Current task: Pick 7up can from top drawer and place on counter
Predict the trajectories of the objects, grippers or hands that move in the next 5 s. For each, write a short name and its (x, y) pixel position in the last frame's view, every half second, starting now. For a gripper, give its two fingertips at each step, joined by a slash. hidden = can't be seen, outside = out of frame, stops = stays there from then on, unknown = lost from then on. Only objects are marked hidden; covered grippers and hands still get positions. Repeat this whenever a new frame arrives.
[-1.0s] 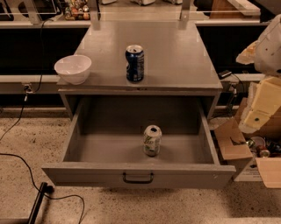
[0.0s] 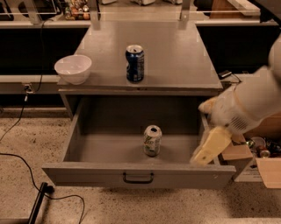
silver-green 7up can: (152, 140) (152, 140) (152, 140) (152, 140) (152, 140) (152, 140) (153, 139) (154, 138) (155, 137) (177, 122) (192, 106)
robot gripper with yellow fingers: (195, 163)/(200, 108) (183, 171)/(189, 114) (170, 165)/(178, 111) (156, 157)/(166, 109) (148, 154)/(160, 111) (142, 154)/(156, 115) (142, 150)/(154, 117) (144, 143)/(154, 120) (146, 137)/(153, 122) (166, 122)/(174, 105) (182, 105)/(189, 88)

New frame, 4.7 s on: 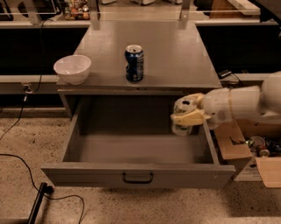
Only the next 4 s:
silver-green 7up can: (184, 117) (196, 100) (198, 84) (195, 69) (192, 53) (183, 53) (173, 60) (167, 65) (169, 65)
robot gripper with yellow fingers: (173, 117)/(181, 99) (186, 100)/(194, 82) (189, 82)/(197, 66) (186, 64)/(194, 51) (184, 46)/(192, 35) (174, 47)/(182, 37) (162, 57)/(171, 44) (153, 67)/(166, 47) (151, 75)/(173, 42)

